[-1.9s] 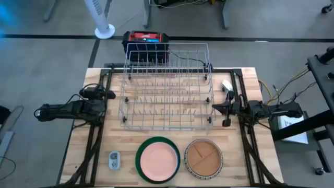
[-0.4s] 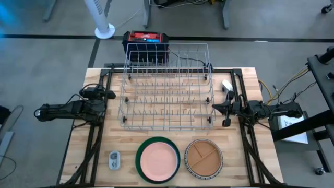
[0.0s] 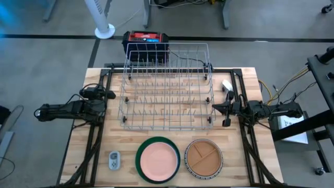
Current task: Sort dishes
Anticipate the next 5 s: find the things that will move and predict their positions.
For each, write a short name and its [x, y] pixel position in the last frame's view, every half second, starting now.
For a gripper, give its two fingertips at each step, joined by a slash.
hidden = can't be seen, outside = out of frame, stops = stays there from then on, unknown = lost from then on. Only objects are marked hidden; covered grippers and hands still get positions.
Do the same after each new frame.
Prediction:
robot's left gripper: [102, 81]/[102, 81] [102, 81]/[102, 81] [102, 81]/[102, 81] [102, 81]/[102, 81] [102, 81]/[102, 81] [102, 81]/[102, 81] [102, 81]/[102, 81] [102, 80]/[102, 80] [102, 78]/[102, 78] [117, 84]/[117, 84] [117, 97]/[117, 97]

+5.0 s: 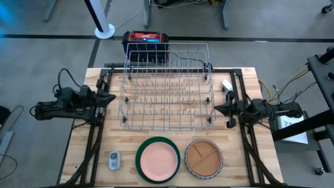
robot's left gripper: [117, 97]/[117, 97] [133, 113]/[133, 113] [140, 125]/[140, 125] [143, 136]/[143, 136] [139, 149]/[139, 149] [139, 150]/[139, 150] [140, 150]/[140, 150] [146, 149]/[146, 149] [154, 158]/[154, 158] [152, 153]/[152, 153] [152, 154]/[152, 154]
robot's right gripper: [214, 107]/[214, 107] [217, 109]/[217, 109] [216, 113]/[216, 113] [209, 116]/[209, 116] [203, 127]/[203, 127] [199, 128]/[199, 128] [204, 139]/[204, 139] [213, 144]/[213, 144] [214, 149]/[214, 149] [210, 148]/[210, 148] [191, 150]/[191, 150]

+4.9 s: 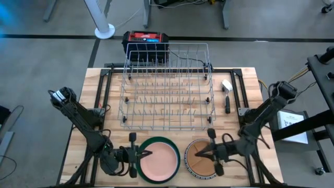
robot's right gripper: [195, 155]/[195, 155] [193, 139]/[193, 139] [215, 141]/[215, 141] [221, 145]/[221, 144] [216, 150]/[217, 146] [213, 148]/[214, 143] [211, 147]/[213, 142] [211, 145]/[212, 143] [211, 144]/[211, 144] [210, 143]/[210, 143] [208, 141]/[208, 141]

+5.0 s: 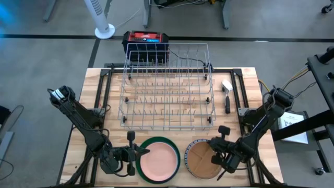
brown divided plate: [204, 160] [202, 156] [195, 142] [189, 130] [188, 109] [194, 86] [193, 68] [192, 51] [188, 50] stops
robot's left gripper: [150, 151]/[150, 151] [152, 147]/[152, 148] [158, 138]/[159, 144] [160, 136]/[163, 148] [160, 136]/[163, 148] [149, 121]/[154, 133] [141, 110]/[147, 120] [130, 96]/[138, 105] [123, 86]/[132, 94] stops
robot's right gripper: [208, 141]/[208, 141] [206, 138]/[206, 138] [205, 124]/[205, 124] [202, 117]/[202, 117] [201, 97]/[201, 97] [209, 71]/[209, 71] [207, 55]/[207, 55] [202, 38]/[202, 38] [194, 38]/[194, 38] [192, 36]/[192, 36] [199, 33]/[199, 33]

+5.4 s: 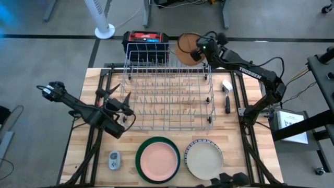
brown divided plate: [190, 49] [194, 67] [197, 75] [193, 73] [186, 74] [184, 77] [181, 77] [176, 82] stops
robot's left gripper: [121, 84]/[131, 91] [125, 86]/[134, 93] [150, 93]/[154, 103] [152, 78]/[156, 86] [159, 75]/[162, 83] [169, 76]/[172, 85] [172, 76]/[173, 78] [168, 76]/[168, 78] [167, 73]/[167, 75] stops
robot's right gripper: [204, 40]/[204, 40] [204, 55]/[204, 55] [207, 60]/[207, 60] [205, 62]/[205, 62] [200, 64]/[200, 64] [198, 66]/[198, 66] [196, 69]/[196, 69] [200, 78]/[203, 76] [186, 93]/[192, 85] [182, 90]/[188, 82] [181, 87]/[183, 85]

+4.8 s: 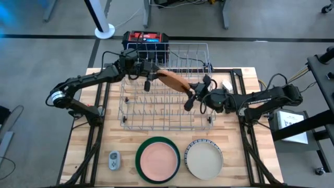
brown divided plate: [173, 81] [174, 84] [181, 85] [190, 68] [186, 57] [184, 55] [183, 57] [183, 58] [182, 59] [183, 57] [192, 52]
robot's left gripper: [167, 74]/[167, 76] [167, 71]/[166, 79] [160, 60]/[160, 72] [152, 38]/[155, 49] [139, 16]/[148, 25] [125, 2]/[136, 9] [123, 1]/[134, 8] [124, 2]/[135, 9] [127, 4]/[137, 11] [128, 5]/[138, 12] [141, 17]/[147, 27]
robot's right gripper: [181, 86]/[183, 83] [182, 88]/[184, 87] [190, 88]/[191, 88] [198, 76]/[200, 76] [192, 63]/[193, 63] [186, 61]/[188, 61] [189, 63]/[191, 63] [189, 64]/[191, 64] [188, 66]/[190, 66] [188, 64]/[190, 64] [199, 58]/[201, 58]

